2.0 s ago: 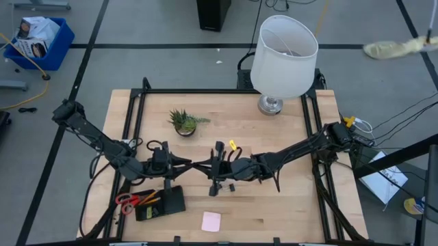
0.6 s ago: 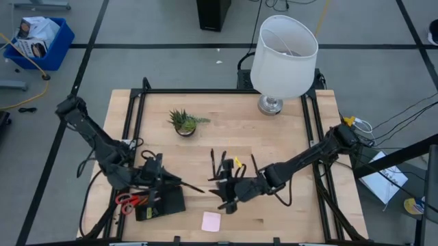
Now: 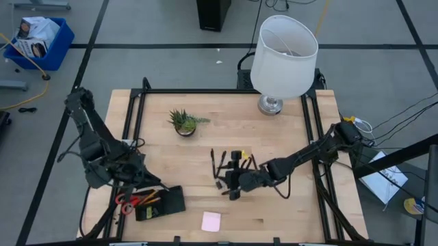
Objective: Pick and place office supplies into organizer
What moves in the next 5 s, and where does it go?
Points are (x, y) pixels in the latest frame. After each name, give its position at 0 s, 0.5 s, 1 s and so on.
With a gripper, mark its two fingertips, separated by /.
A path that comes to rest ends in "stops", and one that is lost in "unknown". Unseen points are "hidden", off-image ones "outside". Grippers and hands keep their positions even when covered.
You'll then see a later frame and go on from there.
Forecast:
dark pen: (158, 182) (144, 184) (143, 188) (142, 191) (142, 193) hidden hidden hidden hidden hidden hidden
robot's left gripper: (161, 182)/(161, 183) (147, 185)/(147, 186) (135, 184)/(135, 186) (140, 192)/(139, 195) (143, 188)/(143, 199) (159, 174)/(160, 186) (174, 167)/(176, 177) (179, 160)/(182, 169) (180, 163)/(183, 171) stops
robot's right gripper: (216, 176)/(217, 169) (222, 167)/(224, 160) (224, 166)/(226, 159) (224, 165)/(226, 158) (224, 165)/(226, 158) (225, 170)/(227, 163) (235, 183)/(235, 177) (234, 193)/(233, 186) (231, 191)/(230, 180) (228, 198)/(225, 187) (229, 196)/(227, 185)

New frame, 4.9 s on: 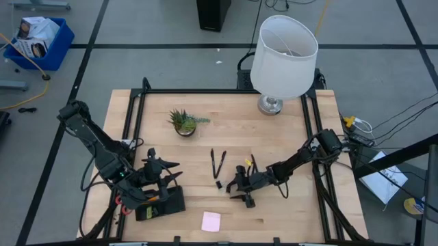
black binder clip: (227, 189) (227, 191) (226, 192) (228, 195) (229, 195) (227, 188) (226, 181) (222, 176) (220, 176) stops
robot's left gripper: (181, 164)/(183, 171) (180, 164)/(183, 171) (181, 165)/(183, 172) (181, 166)/(183, 173) (181, 166)/(183, 173) (181, 166)/(183, 173) (182, 165)/(184, 171) (196, 169)/(198, 175) (205, 159)/(207, 164) (214, 169)/(215, 174) (211, 166)/(213, 172)
robot's right gripper: (230, 197)/(227, 186) (228, 197)/(227, 185) (222, 202)/(221, 190) (232, 201)/(231, 190) (232, 197)/(232, 186) (232, 194)/(232, 187) (226, 191)/(227, 184) (219, 179)/(220, 172) (215, 181)/(217, 174) stops

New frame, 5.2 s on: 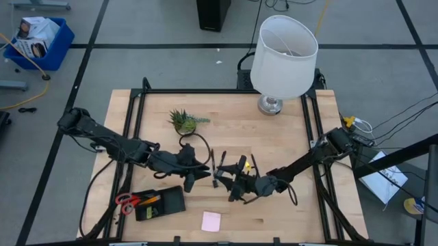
black binder clip: (218, 173) (217, 172) (217, 172) (215, 174) (206, 189) (197, 204) (193, 210) (191, 212) (190, 215) (184, 216) (170, 214)
robot's left gripper: (210, 168)/(211, 173) (211, 165)/(212, 170) (214, 166)/(215, 171) (214, 169)/(214, 170) (208, 182)/(208, 182) (193, 199)/(193, 200) (188, 207)/(188, 207) (187, 208)/(187, 208) (186, 209)/(186, 210) (181, 216)/(181, 217) (164, 216)/(164, 216)
robot's right gripper: (215, 175)/(217, 168) (214, 171)/(216, 163) (213, 173)/(215, 165) (213, 176)/(214, 168) (221, 176)/(225, 168) (246, 169)/(251, 160) (262, 161)/(265, 153) (269, 154)/(271, 147) (272, 164)/(272, 155) stops

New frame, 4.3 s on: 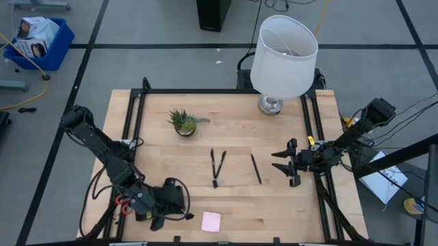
black binder clip: (189, 217) (175, 215) (162, 213) (152, 212) (150, 213) hidden hidden hidden hidden hidden (156, 208)
robot's left gripper: (185, 212)/(185, 212) (171, 216)/(171, 217) (155, 212)/(155, 212) (149, 213)/(149, 214) (148, 208)/(148, 210) (147, 210)/(148, 214) (155, 207)/(157, 217) (182, 184)/(185, 193) (199, 173)/(200, 183) (210, 169)/(212, 179) (214, 180)/(215, 189)

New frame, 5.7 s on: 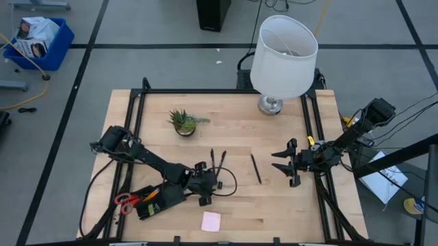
robot's left gripper: (214, 180)/(216, 189) (215, 180)/(216, 189) (219, 185)/(218, 195) (220, 181)/(218, 193) (220, 181)/(218, 192) (218, 184)/(217, 192) (215, 188)/(214, 196) (211, 190)/(210, 194) (210, 188)/(209, 200) (212, 185)/(211, 198) (215, 189)/(214, 199)

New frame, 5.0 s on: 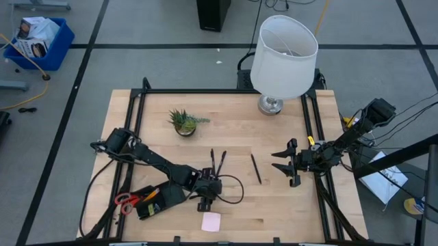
robot's left gripper: (215, 189)/(214, 200) (212, 190)/(211, 198) (211, 190)/(210, 199) (209, 193)/(208, 200) (204, 193)/(203, 200) (192, 196)/(191, 200) (189, 196)/(189, 196) (199, 199)/(199, 209) (194, 199)/(196, 210) (195, 190)/(196, 200) (196, 189)/(197, 199)

